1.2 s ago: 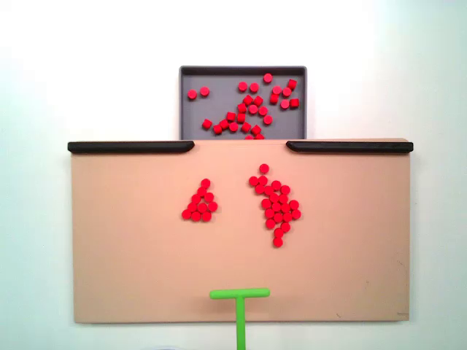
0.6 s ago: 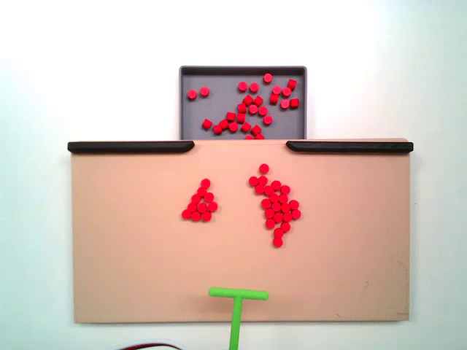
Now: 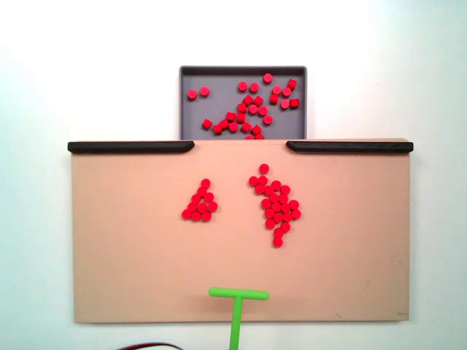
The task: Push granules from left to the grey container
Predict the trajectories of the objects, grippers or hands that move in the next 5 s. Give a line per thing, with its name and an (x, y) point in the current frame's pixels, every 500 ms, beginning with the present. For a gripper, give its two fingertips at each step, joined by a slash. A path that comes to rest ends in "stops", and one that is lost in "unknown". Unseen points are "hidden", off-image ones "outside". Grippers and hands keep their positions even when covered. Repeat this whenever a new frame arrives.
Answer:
green T-shaped pusher: (236, 321) (236, 321) (236, 321) (235, 321) (228, 327) (203, 333) (169, 312) (133, 266) (121, 228) (135, 216) (153, 210)
black gripper: outside outside outside outside outside outside (122, 316)/(128, 337) (85, 261)/(88, 288) (74, 222)/(77, 247) (89, 210)/(93, 233) (109, 203)/(112, 226)

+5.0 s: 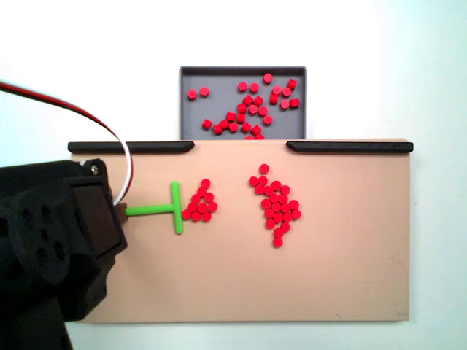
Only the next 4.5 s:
green T-shaped pusher: (153, 210) (180, 199) (191, 184) (201, 172) (208, 161) (213, 148) (208, 203) (214, 272) (224, 297) (224, 297)
red granule: (206, 183) (207, 177) (218, 168) (228, 159) (236, 149) (239, 139) (241, 135) stops
red granule: (202, 192) (209, 186) (221, 176) (233, 166) (243, 156) (245, 154) stops
red granule: (196, 198) (210, 195) (225, 185) (234, 178) (236, 177) hidden (236, 177) stops
red granule: (209, 198) (220, 196) (234, 187) (243, 183) (243, 183) hidden (243, 183) stops
red granule: (192, 207) (212, 204) (227, 195) (236, 190) (236, 190) hidden (236, 190) stops
red granule: (202, 208) (220, 207) (229, 207) (235, 207) (235, 207) hidden (235, 207) stops
red granule: (212, 206) (227, 201) (237, 199) (242, 197) (242, 197) hidden (242, 197) stops
red granule: (186, 214) (213, 214) (221, 211) (226, 209) (226, 209) hidden (226, 209) stops
red granule: (196, 217) (215, 222) (215, 222) (215, 222) hidden hidden (215, 222) stops
red granule: (207, 217) (222, 217) (223, 218) (223, 218) (223, 218) hidden (223, 218) stops
black gripper: (109, 203)/(112, 226) (142, 195)/(145, 216) (157, 187)/(163, 206) (171, 181)/(182, 197) (182, 176)/(198, 189) (190, 172)/(210, 181) (185, 243)/(209, 249) (195, 320)/(222, 324) (208, 345)/(236, 347) (208, 344)/(236, 346)

